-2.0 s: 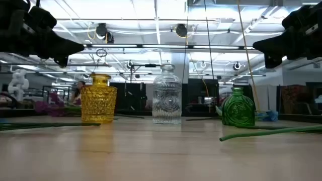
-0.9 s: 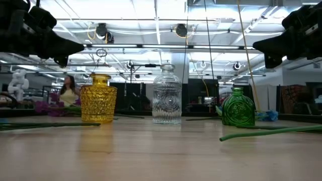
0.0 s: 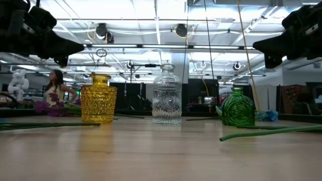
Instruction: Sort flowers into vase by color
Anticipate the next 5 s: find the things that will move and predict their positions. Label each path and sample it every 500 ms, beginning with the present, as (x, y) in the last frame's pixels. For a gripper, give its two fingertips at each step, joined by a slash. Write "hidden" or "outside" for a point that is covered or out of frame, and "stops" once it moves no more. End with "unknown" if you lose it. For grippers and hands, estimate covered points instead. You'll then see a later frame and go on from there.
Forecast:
robot's right gripper: (253, 46)/(253, 46) (253, 46)/(253, 46) (253, 46)/(253, 46) (253, 46)/(253, 46) (253, 46)/(253, 46) (253, 46)/(253, 46) (253, 46)/(253, 46) (253, 45)/(253, 45) outside outside outside

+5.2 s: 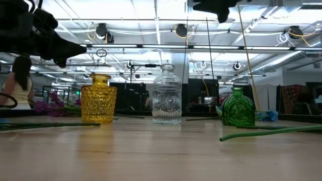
red tulip: (235, 114) (235, 114) (235, 114) (235, 114) (235, 114) (235, 114) (235, 114) (235, 114) (235, 114) (234, 114) (223, 108)
robot's left gripper: (85, 52)/(85, 52) (90, 47)/(90, 47) outside (119, 15)/(119, 8) (125, 38)/(126, 34) (128, 44)/(129, 41) (128, 44)/(129, 40) (128, 44)/(129, 40) (130, 42)/(131, 38) stops
robot's right gripper: (193, 1)/(193, 9) (190, 20)/(190, 29) (190, 26)/(190, 31) (194, 37)/(195, 41) (212, 69)/(219, 70) (214, 93)/(222, 94) (211, 100)/(220, 101) (216, 103)/(226, 103) (217, 116)/(227, 115) (220, 116)/(224, 116) (225, 116)/(225, 116)

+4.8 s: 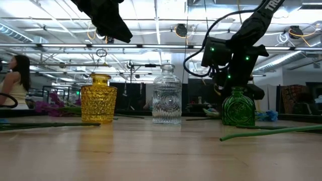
red tulip: (229, 114) (213, 99) (197, 48) (186, 5) (185, 6) (184, 4) (184, 5) (179, 6) (174, 7) (180, 9) (184, 11)
robot's left gripper: (130, 42)/(131, 38) (130, 42)/(131, 38) (139, 31)/(142, 24) outside outside outside outside outside outside outside outside
robot's right gripper: (222, 116)/(225, 116) (219, 104)/(220, 104) (204, 51)/(204, 51) (182, 3)/(182, 3) outside outside outside outside outside outside outside

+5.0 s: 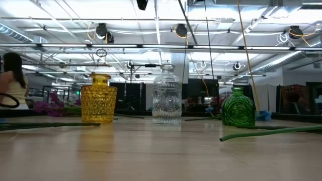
red tulip: (184, 11) (183, 11) (190, 9) (186, 4) hidden hidden hidden hidden (168, 4) (169, 6) (174, 8)
robot's left gripper: outside outside outside outside outside outside outside outside outside (160, 10)/(160, 4) (132, 20)/(131, 16)

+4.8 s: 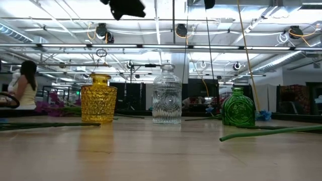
red tulip: (174, 8) hidden hidden hidden (171, 13) (167, 22) (165, 33) (164, 42) (166, 52) (170, 60) (171, 62)
robot's left gripper: (143, 16)/(142, 10) (122, 31)/(122, 28) (130, 31)/(131, 26) (131, 36)/(132, 32) (132, 35)/(133, 32) (132, 35)/(133, 32) (132, 36)/(133, 32) (132, 36)/(133, 32) (131, 36)/(132, 33) (127, 40)/(128, 37) (124, 43)/(125, 41)
robot's right gripper: outside outside outside outside (171, 6)/(171, 6) (167, 15)/(167, 16) (162, 28)/(162, 28) (162, 34)/(162, 34) (164, 41)/(165, 43) (165, 41)/(170, 50) (172, 35)/(178, 47)

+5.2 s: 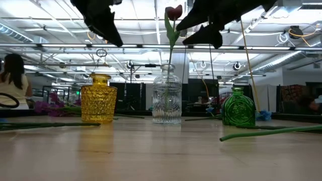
purple flower: (83, 109) (83, 109) (83, 109) (83, 109) (83, 109) (83, 109) (83, 109) (81, 109) (78, 109) (95, 108) (113, 108)
robot's left gripper: (120, 47)/(122, 46) (104, 72)/(108, 73) (96, 80)/(102, 81) (95, 96)/(103, 95) (94, 112)/(102, 112) (96, 113)/(104, 113) (95, 116)/(102, 117) (92, 116)/(100, 116) (98, 116)/(98, 116) (119, 96)/(119, 96) (115, 83)/(115, 83)
robot's right gripper: (178, 29)/(183, 42) (192, 8)/(195, 24) (196, 3)/(198, 20) (196, 3)/(198, 20) outside/(198, 16) stops

